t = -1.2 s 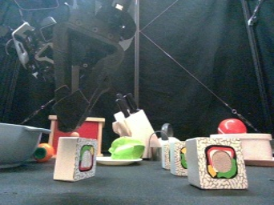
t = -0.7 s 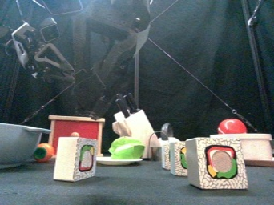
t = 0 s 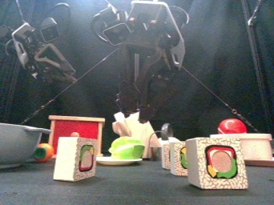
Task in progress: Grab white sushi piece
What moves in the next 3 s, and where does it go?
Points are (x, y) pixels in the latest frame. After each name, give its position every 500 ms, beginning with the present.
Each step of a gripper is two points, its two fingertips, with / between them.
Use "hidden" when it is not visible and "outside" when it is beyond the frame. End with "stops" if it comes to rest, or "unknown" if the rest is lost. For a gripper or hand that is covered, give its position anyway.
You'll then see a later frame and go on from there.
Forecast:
right gripper: (126, 116)/(143, 122) (140, 125)/(164, 131) (153, 134)/(185, 140) (157, 146)/(193, 151) (155, 159)/(192, 161) (156, 160)/(192, 162) (161, 159)/(187, 162)

